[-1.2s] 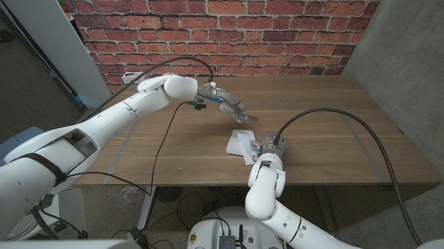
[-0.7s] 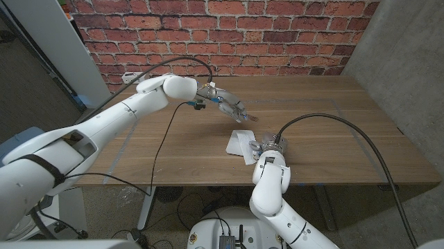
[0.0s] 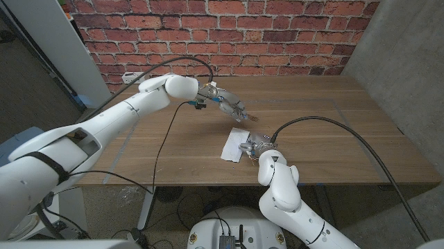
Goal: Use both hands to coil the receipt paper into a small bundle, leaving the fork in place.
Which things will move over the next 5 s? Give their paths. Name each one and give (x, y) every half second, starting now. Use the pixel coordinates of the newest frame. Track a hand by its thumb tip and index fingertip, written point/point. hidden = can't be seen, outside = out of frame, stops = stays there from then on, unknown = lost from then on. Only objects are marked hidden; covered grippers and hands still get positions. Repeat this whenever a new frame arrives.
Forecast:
left robot hand: (240, 121)/(247, 118) (240, 121)/(247, 118) (242, 122)/(248, 118) (244, 123)/(251, 120) (245, 125)/(251, 123) (244, 129)/(250, 126) (242, 133)/(249, 131) stops
right robot hand: (240, 146)/(246, 142) (241, 145)/(247, 137) (241, 142)/(243, 133) (235, 143)/(237, 134) (231, 144)/(233, 136) (230, 144)/(232, 136) stops

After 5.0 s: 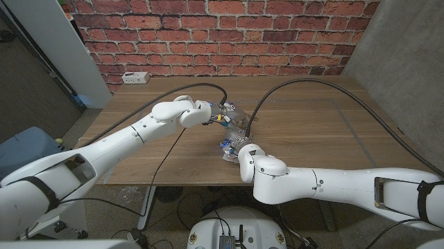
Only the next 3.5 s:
left robot hand: (239, 134)/(248, 129) (239, 134)/(248, 130) (239, 135)/(248, 131) (239, 136)/(247, 132) (238, 135)/(247, 131) (241, 127)/(252, 117) (243, 116)/(252, 104) (239, 102)/(246, 89)
right robot hand: (227, 142)/(230, 134) (227, 143)/(230, 135) (227, 143)/(231, 135) (227, 143)/(231, 136) (227, 144)/(231, 136) (227, 141)/(231, 133) (229, 138)/(233, 130) (231, 131)/(235, 124)

